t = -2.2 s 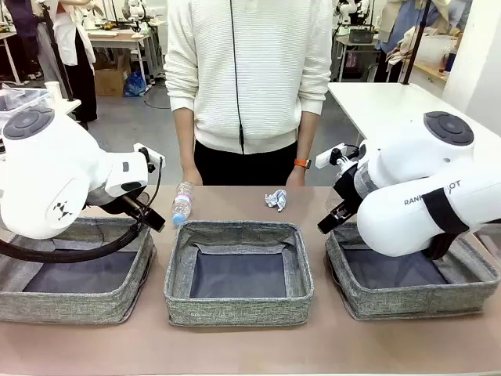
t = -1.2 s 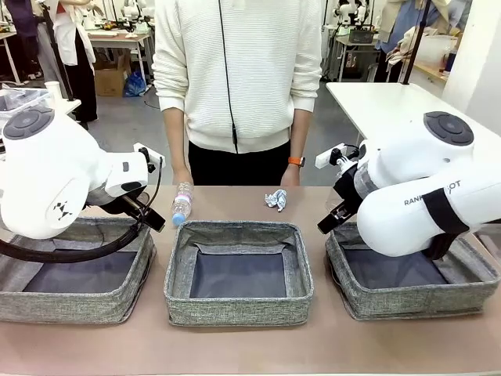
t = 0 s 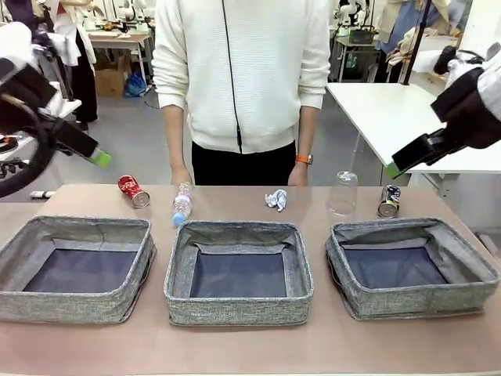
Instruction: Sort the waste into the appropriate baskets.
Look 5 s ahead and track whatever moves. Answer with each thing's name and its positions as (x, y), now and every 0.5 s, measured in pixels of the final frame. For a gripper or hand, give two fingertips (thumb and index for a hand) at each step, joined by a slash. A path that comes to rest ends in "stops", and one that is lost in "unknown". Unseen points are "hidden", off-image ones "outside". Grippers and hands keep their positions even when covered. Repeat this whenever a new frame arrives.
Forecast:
hand on the right: (288, 188)/(294, 197) (287, 188)/(293, 197) (287, 189)/(293, 199) (289, 185)/(297, 193) (291, 179)/(302, 189) (293, 174)/(307, 184) (296, 169)/(312, 179) (298, 164)/(317, 174) (300, 158)/(323, 169) (302, 153)/(328, 165) (303, 152)/(329, 164)
robot's left gripper: (106, 162)/(76, 148) (14, 145)/(15, 170) outside outside stops
robot's right gripper: (425, 158)/(390, 170) (477, 174)/(469, 145) outside outside outside outside (498, 165)/outside (465, 155)/(470, 131) (465, 155)/(470, 131) (456, 154)/(458, 137) (424, 159)/(427, 155)

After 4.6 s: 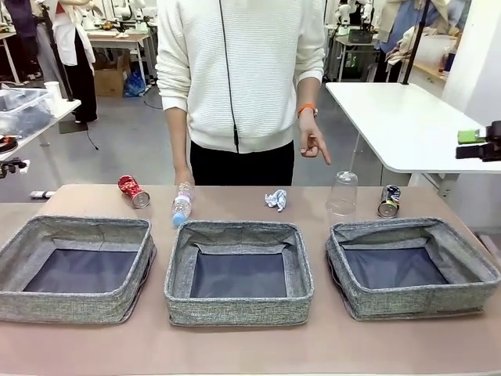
robot's right gripper: (454, 154)/(456, 138) (416, 164)/(418, 162) (390, 175)/(390, 180) (368, 174)/(375, 186) (359, 184)/(365, 198) (354, 182)/(356, 196) (342, 181)/(343, 195) (338, 185)/(339, 199) (336, 189)/(336, 197) (336, 190)/(337, 197) (338, 191)/(338, 193)

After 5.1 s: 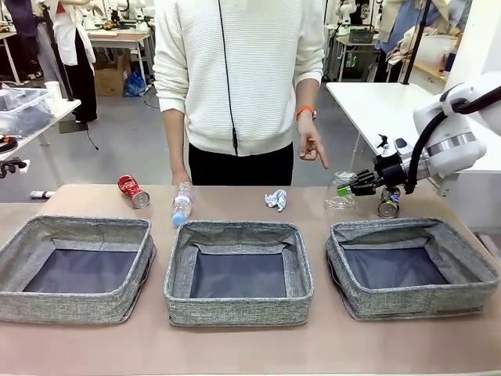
clear plastic cup: (341, 191) (362, 162) (380, 148) (391, 144) (362, 141) (317, 142) (293, 143) (268, 143) (250, 119) (275, 83) (273, 74)
hand on the left: (190, 192)/(185, 201) (188, 191)/(182, 201) (177, 189)/(172, 199) (170, 188)/(165, 198) (163, 184)/(159, 194) (166, 185)/(162, 196) (178, 188)/(173, 198) (194, 191)/(189, 201) (205, 189)/(200, 199) (206, 188)/(200, 198) (196, 190)/(191, 201)
hand on the right: (301, 156)/(327, 168) (299, 157)/(321, 169) (284, 173)/(297, 181) (272, 186)/(278, 191) (267, 186)/(273, 193) (264, 188)/(270, 196) (274, 190)/(279, 199) (287, 192)/(292, 201) (298, 192)/(303, 201) (299, 193)/(303, 202) (284, 193)/(289, 202)
robot's right gripper: (338, 191)/(338, 193) (355, 167)/(355, 168) (388, 139)/(387, 139) (384, 147)/(384, 146) (356, 144)/(353, 140) (310, 146)/(304, 141) (273, 148)/(266, 145) (267, 143)/(258, 140) (253, 115)/(240, 114) (279, 81)/(265, 82) (277, 74)/(263, 75)

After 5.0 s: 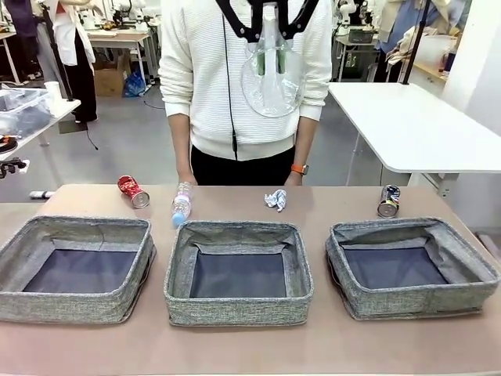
clear plastic cup: (273, 74) (254, 71) (234, 69) (234, 69) (234, 69) (234, 69) (234, 69) (234, 69) (231, 75) (120, 146) (65, 183)
hand on the left: (196, 190)/(191, 201) (195, 190)/(190, 201) (194, 190)/(189, 201) (196, 190)/(190, 200) (197, 189)/(192, 199) (200, 184)/(195, 193) (196, 154)/(197, 166) (157, 168)/(132, 178) (141, 173)/(106, 183) (139, 175)/(104, 185) (139, 177)/(103, 188)
robot's right gripper: (277, 74)/(263, 75) (250, 72)/(235, 71) (244, 70)/(229, 69) (244, 70)/(229, 69) (244, 70)/(229, 69) (244, 70)/(229, 69) (244, 70)/(229, 69) (244, 70)/(229, 69) (242, 74)/(227, 73) (119, 143)/(105, 144) (60, 178)/(46, 180)

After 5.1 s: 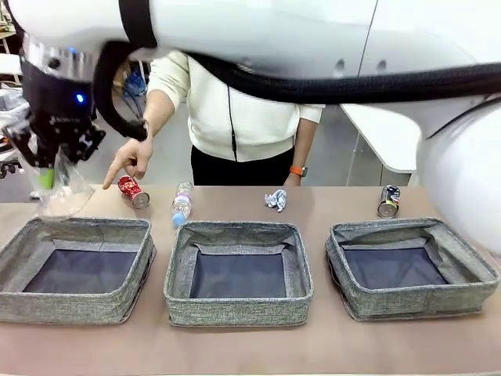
clear plastic cup: (58, 188) (72, 222) (76, 249) (59, 278) stops
hand on the left: (139, 177)/(103, 188) (139, 178)/(103, 189) (139, 180)/(104, 191) (143, 178)/(112, 189) (166, 174)/(147, 185) (183, 184)/(172, 196) (173, 188)/(167, 198) (176, 188)/(171, 198) (188, 188)/(182, 199) (193, 189)/(188, 199) (193, 189)/(188, 199)
hand on the right: (283, 193)/(287, 203) (282, 193)/(287, 203) (282, 193)/(286, 203) (280, 193)/(285, 203) (273, 193)/(278, 202) (263, 192)/(268, 201) (263, 191)/(267, 200) (266, 191)/(271, 200) (274, 191)/(279, 201) (280, 192)/(285, 201) (285, 187)/(291, 197)
robot's left gripper: outside outside outside outside outside outside outside (16, 151)/(28, 192) (23, 153)/(33, 196) stops
robot's right gripper: (59, 181)/(45, 183) (72, 214)/(57, 218) (83, 207)/(54, 215) (93, 197)/(45, 210) (123, 174)/(76, 164) (183, 173)/(141, 157) (224, 132)/(202, 89) (356, 194)/(358, 145) (427, 194)/(438, 143) (423, 200)/(433, 149) (423, 200)/(432, 150)

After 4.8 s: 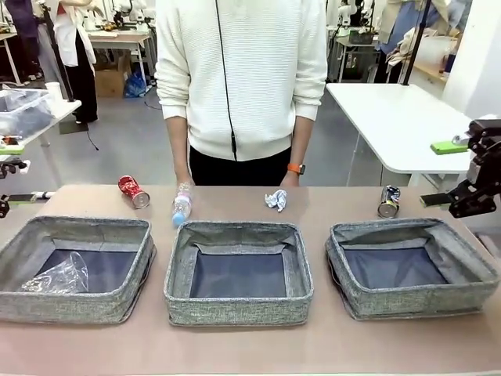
hand on the right: (280, 192)/(286, 201) (293, 181)/(298, 192) (309, 171)/(316, 184) (337, 171)/(358, 183) (348, 170)/(376, 182) stops
robot's right gripper: (423, 201)/(432, 150) (423, 200)/(432, 150) (423, 200)/(432, 150) (423, 200)/(432, 150) (419, 207)/(409, 171) (469, 192)/(432, 173) (460, 197)/(423, 182) (435, 198)/(403, 187) (445, 191)/(411, 186) (422, 199)/(391, 195) (407, 206)/(378, 201)

